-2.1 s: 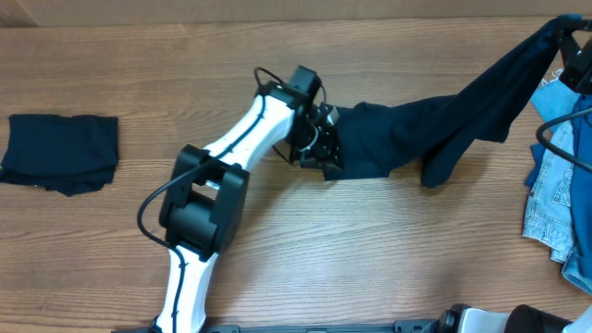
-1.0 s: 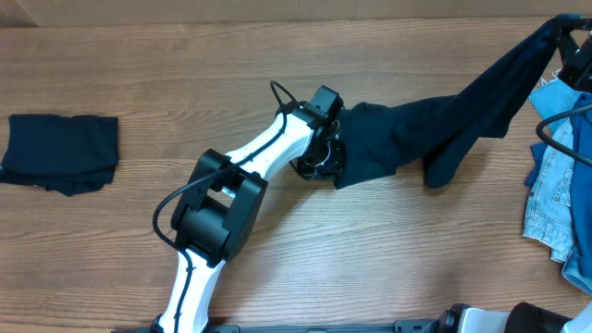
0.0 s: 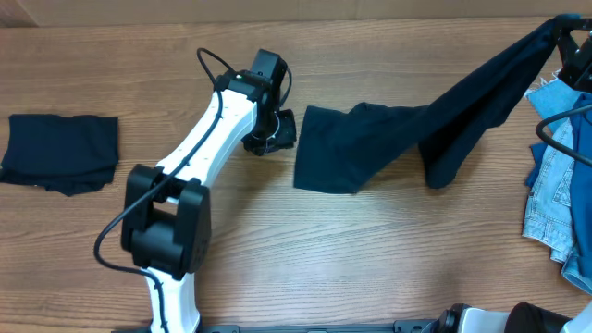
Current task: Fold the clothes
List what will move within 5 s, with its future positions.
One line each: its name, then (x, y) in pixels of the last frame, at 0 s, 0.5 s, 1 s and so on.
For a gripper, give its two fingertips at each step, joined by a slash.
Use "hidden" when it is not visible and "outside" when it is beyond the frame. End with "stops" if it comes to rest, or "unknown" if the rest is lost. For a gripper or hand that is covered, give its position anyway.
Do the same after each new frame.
dark navy T-shirt: (429, 122) (432, 121) (423, 127) (407, 137) (322, 164) (296, 180) (324, 166) stops
robot's left gripper: (275, 150)/(290, 146) (299, 175)/(320, 171) (307, 181)/(308, 181) (258, 115)/(258, 115) (144, 100)/(144, 100) (78, 101)/(79, 101) (171, 57)/(194, 50) (200, 107)/(229, 101) (219, 107)/(247, 101) stops
robot's right gripper: (559, 24)/(559, 24) (559, 24)/(559, 24) (559, 24)/(559, 24) (549, 50)/(550, 50) (534, 93)/(534, 93) (533, 96)/(533, 96) (449, 57)/(467, 66) (436, 86)/(456, 96) (439, 94)/(459, 102) (443, 109)/(448, 112) (445, 97)/(445, 97)

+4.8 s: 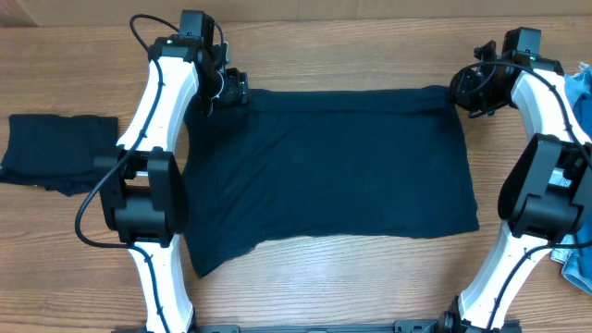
robot's left gripper: (219, 105)/(248, 99) (230, 114)/(255, 107) (243, 111)/(246, 109) (240, 97)/(243, 96) (241, 115)/(242, 115) (229, 127)/(245, 125) (128, 97)/(156, 92) (208, 217)/(233, 212) (229, 259)/(255, 252) (242, 264)/(242, 264) (236, 228)/(236, 228)
robot's right gripper: (448, 98)/(448, 98) (445, 97)/(445, 97) (445, 97)/(445, 97) (451, 85)/(451, 85) (463, 104)/(463, 104) (462, 116)/(472, 121) (475, 100)/(493, 108) (453, 172)/(474, 187) (426, 219)/(449, 243) (435, 218)/(457, 240) (436, 222)/(461, 247)

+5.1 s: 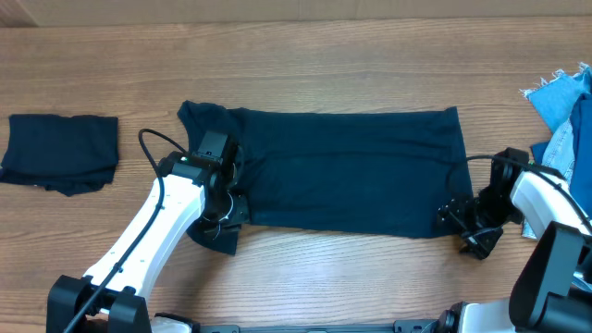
dark navy T-shirt: (321, 173) (321, 173) (321, 172) (322, 172) (322, 172) (322, 170) (322, 159) (320, 152) stops
robot's left gripper: (236, 228)/(236, 227) (234, 228)/(235, 228) (234, 230)/(234, 229) (234, 230)/(234, 230) (234, 231)/(234, 231) (232, 231)/(232, 231) (224, 194)/(225, 194) (231, 172)/(235, 173) (217, 153)/(233, 157) (239, 183)/(239, 183) (233, 192)/(253, 194)
robot's right gripper: (433, 227)/(458, 252) (444, 235)/(444, 235) (436, 223)/(453, 241) (474, 207)/(488, 228) (462, 218)/(470, 231) (476, 212)/(476, 212) (486, 191)/(486, 192) (477, 160)/(477, 160) (470, 143)/(473, 147) (440, 163)/(449, 171) (436, 161)/(445, 169)

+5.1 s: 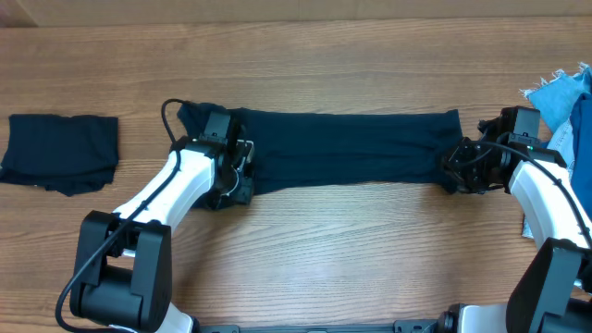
robot's left gripper: (231, 195)/(249, 198) (229, 169)/(229, 169) (179, 140)/(203, 141) (236, 180)/(236, 180) (234, 121)/(235, 121) (233, 159)/(243, 161) (238, 130)/(239, 130) (229, 151)/(239, 154) (227, 174)/(236, 176) stops
robot's right gripper: (436, 161)/(445, 169) (436, 162)/(444, 169) (435, 163)/(444, 171) (435, 165)/(444, 173) (435, 165)/(444, 173) (434, 166)/(444, 174) (434, 166)/(444, 174) (433, 167)/(444, 177) (422, 168)/(431, 176) (440, 138)/(444, 141) (446, 155)/(457, 167)

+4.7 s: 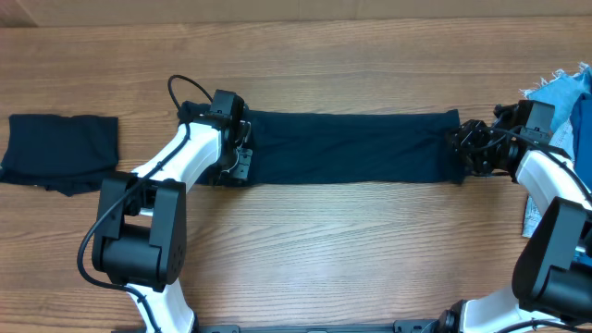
dark navy T-shirt: (320, 147) (321, 147) (321, 147) (324, 147) (323, 148) (318, 151) (302, 154) (302, 154) (300, 154) (324, 152) (334, 151)
robot's left gripper: (227, 174)/(236, 176) (227, 174)/(236, 176) (227, 174)/(236, 176) (227, 174)/(236, 176) (230, 144)/(245, 146) (265, 159)/(267, 159) (237, 156)/(241, 156) (239, 87)/(252, 88) (209, 87)/(223, 88) (200, 87)/(216, 88) (113, 62)/(144, 58)
robot's right gripper: (446, 135)/(458, 147) (465, 158)/(476, 169) (455, 166)/(464, 173) (480, 151)/(488, 155) (435, 152)/(443, 157) (437, 159)/(450, 167) (468, 125)/(483, 137) (433, 137)/(453, 150) (421, 143)/(426, 145) (480, 140)/(480, 140) (384, 114)/(384, 114)

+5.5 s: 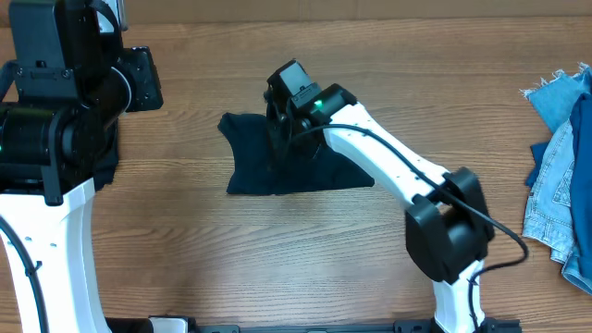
dark navy T-shirt: (296, 155) (296, 155) (287, 166) (288, 167) (286, 163) (283, 158) (280, 154) (278, 152) (284, 149) (308, 147) (318, 145)
robot's left gripper: (121, 69)/(150, 65) (119, 70)/(153, 65) (156, 97)/(180, 94) (197, 128)/(219, 126) (235, 139)/(240, 138) (234, 125)/(234, 125) (233, 108)/(234, 108) (233, 106)/(233, 106) (206, 84)/(218, 81) (257, 125)/(266, 124) (238, 130)/(254, 132)
robot's right gripper: (269, 148)/(282, 144) (312, 127)/(322, 126) (289, 184)/(298, 182) (326, 173)/(342, 169) (333, 173)/(352, 172) (346, 190)/(365, 189) (341, 147)/(349, 147) (334, 165)/(335, 165) (342, 170)/(342, 170) (377, 156)/(378, 156) (381, 156)/(381, 156)

